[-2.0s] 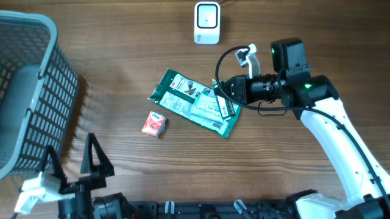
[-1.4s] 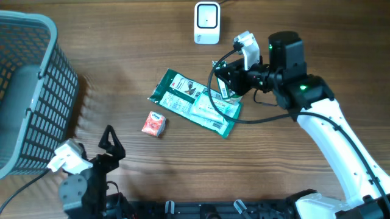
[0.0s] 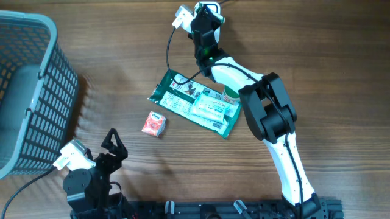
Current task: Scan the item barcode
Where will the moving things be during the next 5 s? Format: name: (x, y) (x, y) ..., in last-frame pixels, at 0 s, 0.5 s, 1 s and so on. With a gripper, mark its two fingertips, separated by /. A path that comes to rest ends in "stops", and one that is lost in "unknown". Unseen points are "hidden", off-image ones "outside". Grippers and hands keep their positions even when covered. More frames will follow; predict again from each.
small dark green box with white label: (210, 13) (289, 29) (333, 66) (360, 76) (369, 80) stops
small jar with green lid: (234, 89) (234, 89) (234, 89) (234, 89) (234, 89) (234, 89) (232, 89) (234, 88) (235, 88) (242, 85) (248, 83)
robot's right gripper: (201, 12)/(205, 7) (294, 23)/(301, 20) (332, 52)/(339, 55) (376, 69)/(382, 74) (377, 20)/outside (230, 64)/(254, 81) (224, 79)/(248, 92) (225, 78)/(250, 88) (219, 85)/(243, 91) (235, 87)/(254, 84) (244, 82)/(270, 69)

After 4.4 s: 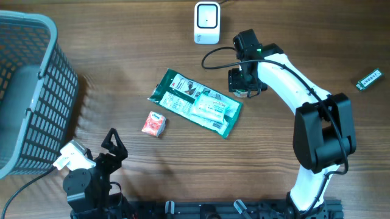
small jar with green lid: (241, 86) (247, 83) (252, 81) (255, 80) (255, 80) (253, 80) (245, 86) (229, 56) hidden hidden hidden
robot's right gripper: (234, 87)/(253, 86) (246, 84)/(270, 72) (238, 59)/(266, 73) (250, 61)/(266, 85) (249, 65)/(264, 87) (247, 75)/(260, 89) (233, 82)/(248, 94) (214, 52)/(232, 57) outside (207, 8)/(227, 7) (322, 41)/(338, 54)

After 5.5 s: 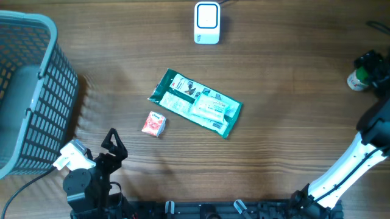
light teal wipes packet: (211, 108) (211, 108) (211, 108) (211, 108) (211, 108) (210, 107) (224, 111) (236, 132) (240, 149) (235, 92) (223, 31)
robot's right gripper: (358, 66)/(375, 89) (304, 18)/(329, 38) (196, 104)/(224, 96) (218, 97)/(250, 100) (210, 109)/(231, 115) (209, 111)/(226, 119) (224, 117)/(224, 117) (245, 135)/(245, 137) (246, 151)/(246, 152) (244, 113)/(244, 114) (221, 38)/(221, 39)

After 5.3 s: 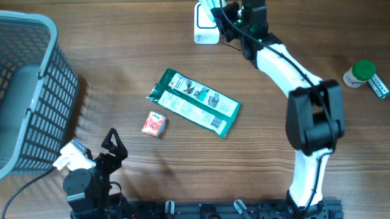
light teal wipes packet: (211, 5) (267, 23) (322, 40) (335, 66) stops
large green and white flat package: (194, 102) (194, 102) (194, 102) (194, 102) (194, 102) (194, 102) (197, 100) (208, 87) (229, 60) (241, 28) (229, 6)
robot's right gripper: (213, 11)/(213, 12) (216, 25)/(216, 27) (317, 41)/(318, 43) (322, 37)/(335, 61) (213, 81)/(241, 83) (201, 93)/(224, 79) (195, 103)/(211, 85) (209, 98)/(210, 98) (233, 55)/(234, 55) (232, 17)/(233, 17) outside

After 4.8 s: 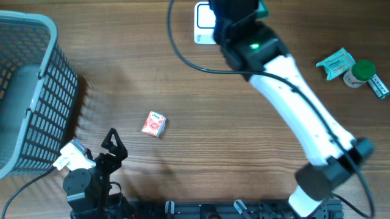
large green and white flat package: (245, 7) (206, 4) (198, 0) (181, 11) hidden hidden hidden hidden hidden hidden hidden
small red and white tissue pack: (154, 124) (154, 124) (154, 124) (154, 124) (154, 124) (154, 124) (154, 124) (154, 124) (154, 124) (158, 118) (163, 109)
robot's right gripper: outside outside outside (177, 18)/(177, 18) (179, 14)/(179, 14) (307, 8)/(308, 7) outside outside (383, 49)/outside (162, 112)/(187, 115) (159, 128)/(159, 128)

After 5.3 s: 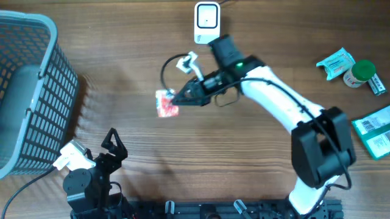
small red and white tissue pack: (167, 103) (181, 100) (185, 86) (221, 3) (228, 11) hidden hidden hidden (335, 40) stops
robot's right gripper: (171, 105)/(171, 105) (183, 106)/(183, 105) (202, 45)/(203, 45) (223, 7)/(223, 7) (233, 13)/(233, 12) (325, 40)/(339, 40) (311, 3)/(342, 15) (306, 41)/(335, 52) (302, 104)/(338, 99) (277, 111)/(308, 107) (273, 114)/(305, 110)

